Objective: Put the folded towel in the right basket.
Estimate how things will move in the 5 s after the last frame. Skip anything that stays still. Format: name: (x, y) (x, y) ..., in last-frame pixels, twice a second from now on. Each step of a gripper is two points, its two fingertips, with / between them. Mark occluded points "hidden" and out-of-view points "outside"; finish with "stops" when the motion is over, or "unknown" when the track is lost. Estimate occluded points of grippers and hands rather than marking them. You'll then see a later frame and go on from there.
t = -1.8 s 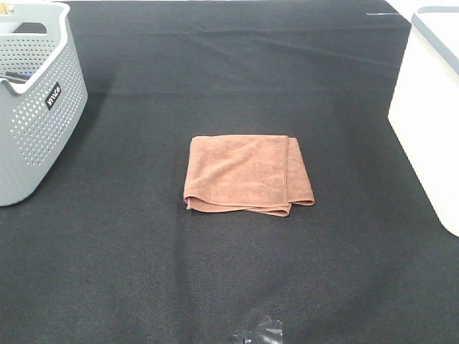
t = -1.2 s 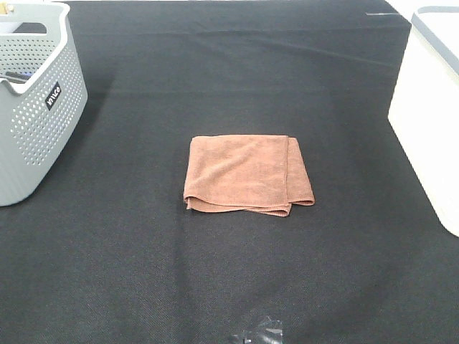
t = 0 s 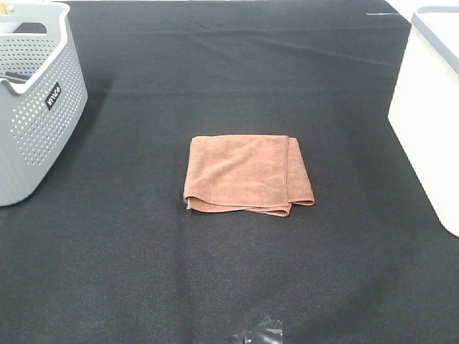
black robot gripper: outside outside outside outside outside outside outside outside (281, 149)/(333, 168) (280, 157)/(331, 175) (245, 155)/(296, 172)

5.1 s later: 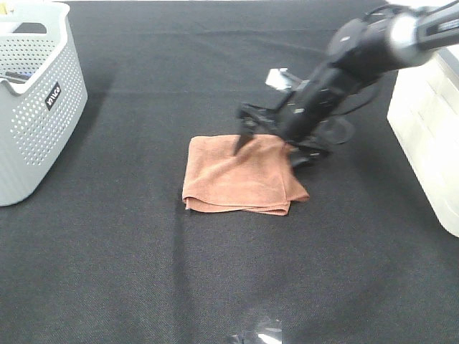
folded orange towel: (242, 174) (223, 158) (235, 110) (244, 77) hidden hidden hidden hidden hidden hidden hidden
black robot gripper: (235, 154)/(286, 171) (210, 148)/(246, 157) (226, 94)/(246, 100) (237, 59)/(247, 62) outside outside outside outside outside outside outside

